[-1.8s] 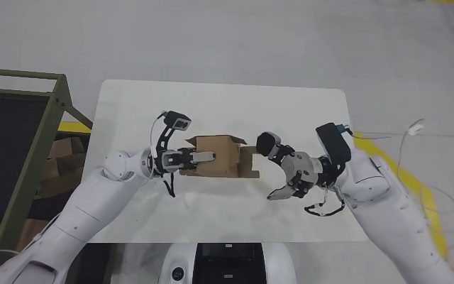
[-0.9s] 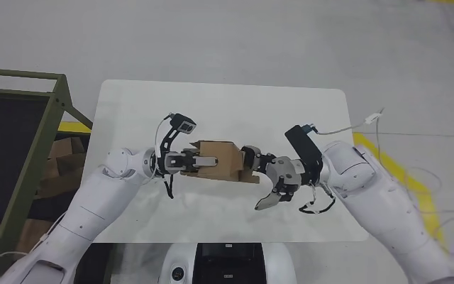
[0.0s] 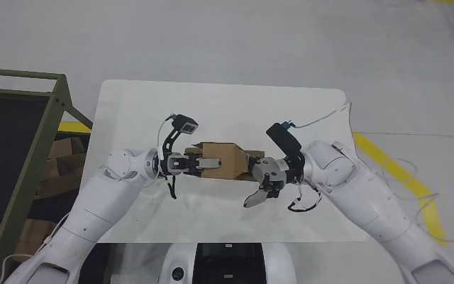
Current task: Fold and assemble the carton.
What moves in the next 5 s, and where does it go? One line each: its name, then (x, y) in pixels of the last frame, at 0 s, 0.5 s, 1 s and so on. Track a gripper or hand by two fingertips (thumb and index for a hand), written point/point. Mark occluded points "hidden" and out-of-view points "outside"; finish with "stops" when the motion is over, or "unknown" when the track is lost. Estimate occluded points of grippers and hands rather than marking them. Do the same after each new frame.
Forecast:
robot's right gripper: (247, 207)/(223, 162) (242, 204)/(218, 160) (263, 201)/(238, 152) (283, 194)/(260, 144) (275, 191)/(258, 157) (261, 193)/(242, 158) (253, 188)/(242, 155) (248, 180)/(243, 151) (244, 174)/(241, 154) (249, 169)/(246, 152) (246, 166)/(244, 155)

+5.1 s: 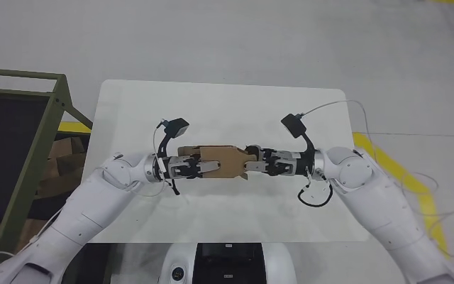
robot's right gripper: (245, 167)/(243, 155) (244, 166)/(242, 155) (241, 165)/(240, 158) (239, 168)/(236, 161) (236, 166)/(234, 160) (232, 167)/(231, 164) (232, 165)/(230, 159) (250, 154)/(249, 148) (240, 168)/(240, 161) (233, 166)/(232, 163) (227, 166)/(227, 163)

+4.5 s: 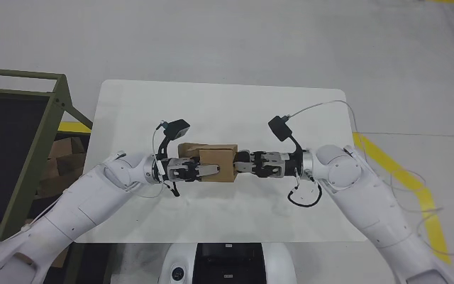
brown cardboard carton: (212, 163) (212, 162) (212, 161) (211, 157) (210, 151) (211, 151) (211, 148) (204, 149) (202, 154) (206, 159) (208, 158)
robot's left gripper: (220, 168)/(220, 168) (220, 168)/(220, 168) (220, 167)/(220, 167) (218, 165)/(218, 165) (225, 160)/(225, 161) (225, 160)/(225, 161) (219, 165)/(219, 165) (212, 165)/(212, 165) (206, 171)/(206, 171) (205, 177)/(205, 177) (207, 175)/(207, 176)
robot's right gripper: (233, 166)/(232, 163) (227, 166)/(227, 163) (227, 165)/(227, 162) (247, 158)/(247, 155) (261, 165)/(260, 158) (271, 187)/(265, 142) stops

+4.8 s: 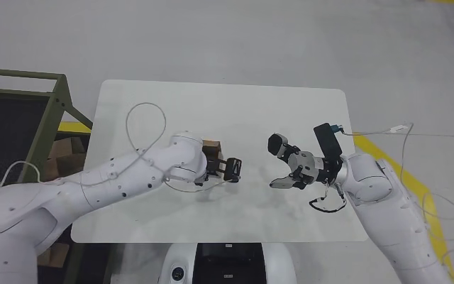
robot's left gripper: (206, 176)/(206, 176) (210, 167)/(208, 183) (215, 156)/(212, 181) (209, 140)/(209, 177) (178, 132)/(189, 181) (179, 141)/(198, 174) (172, 145)/(194, 171) (173, 150)/(198, 173) (184, 149)/(208, 172) (170, 147)/(197, 166) (175, 149)/(203, 169)
robot's right gripper: (271, 187)/(265, 142) (271, 187)/(265, 142) (271, 187)/(265, 142) (263, 187)/(262, 145) (252, 187)/(259, 148) (226, 184)/(249, 158) (224, 169)/(252, 152) (222, 170)/(252, 153) (219, 168)/(250, 151) stops

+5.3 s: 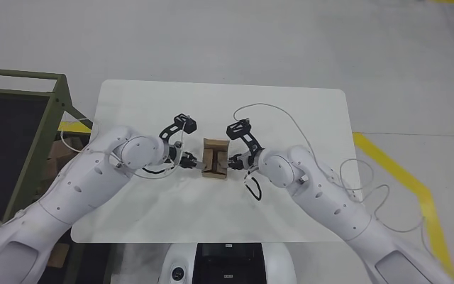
robot's left gripper: (178, 149)/(206, 168) (181, 146)/(209, 165) (183, 146)/(212, 165) (183, 146)/(213, 166) (183, 145)/(213, 166) (184, 145)/(214, 166) (184, 147)/(214, 167) (185, 145)/(215, 166) (186, 139)/(215, 160) (175, 120)/(202, 134) (179, 121)/(209, 133)
robot's right gripper: (218, 165)/(251, 149) (218, 165)/(251, 149) (217, 164)/(251, 148) (218, 163)/(252, 147) (220, 160)/(255, 145) (221, 160)/(256, 144) (222, 160)/(257, 144) (220, 158)/(256, 141) (223, 154)/(261, 138) (228, 157)/(264, 142) (222, 173)/(253, 150)

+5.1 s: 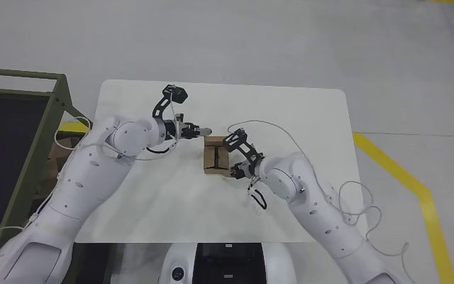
robot's left gripper: (182, 121)/(212, 133) (186, 123)/(216, 136) (188, 129)/(217, 145) (190, 131)/(219, 148) (190, 133)/(219, 150) (190, 133)/(219, 151) (190, 134)/(219, 151) (190, 135)/(218, 151) (190, 133)/(218, 149) (182, 134)/(211, 149) (184, 134)/(212, 148)
robot's right gripper: (221, 174)/(251, 151) (224, 169)/(256, 149) (225, 160)/(259, 145) (233, 154)/(268, 142) (225, 162)/(259, 146) (223, 161)/(256, 145) (220, 159)/(254, 142) (219, 158)/(253, 142) (216, 160)/(250, 142) stops

